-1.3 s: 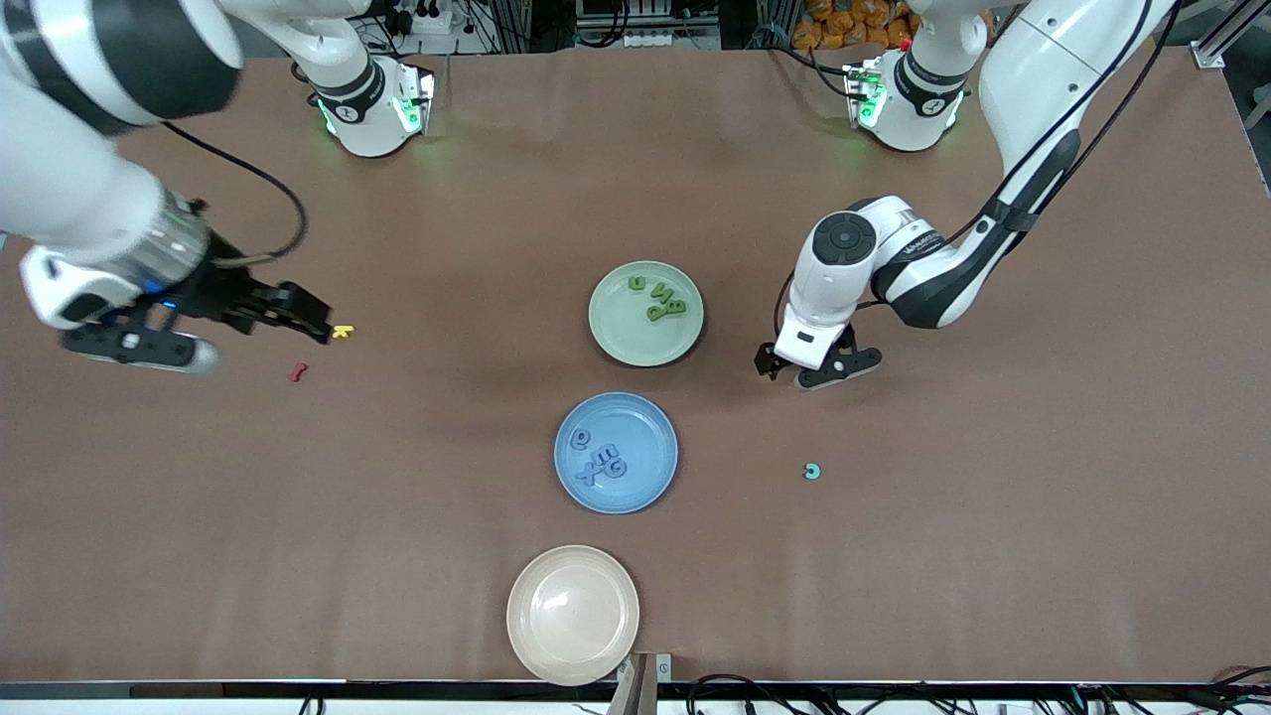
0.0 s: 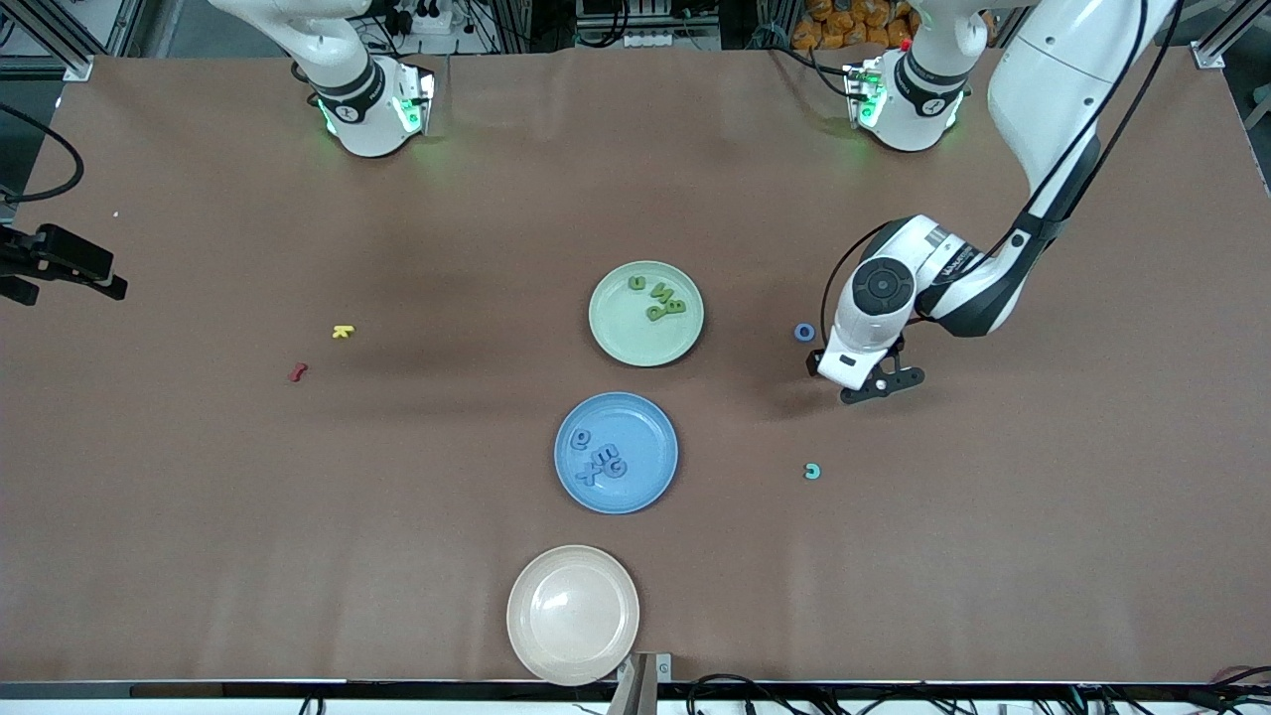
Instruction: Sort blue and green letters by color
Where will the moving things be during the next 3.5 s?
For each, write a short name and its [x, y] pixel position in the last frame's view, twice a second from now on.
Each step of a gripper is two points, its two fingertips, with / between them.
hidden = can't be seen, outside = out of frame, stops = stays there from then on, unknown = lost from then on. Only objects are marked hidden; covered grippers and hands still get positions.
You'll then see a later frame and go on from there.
robot's left gripper: [825, 372]/[874, 357] [860, 382]/[913, 368] [892, 369]/[948, 357] [945, 342]/[1009, 334] [997, 318]/[1075, 314] [1019, 307]/[1103, 310] [1024, 294]/[1108, 298] [1034, 290]/[1116, 294]
robot's right gripper: [41, 298]/[122, 292] [47, 298]/[128, 291] [62, 304]/[141, 298] [69, 314]/[147, 307] [52, 319]/[133, 312] [36, 331]/[118, 326] [34, 332]/[117, 327] [19, 332]/[104, 326]

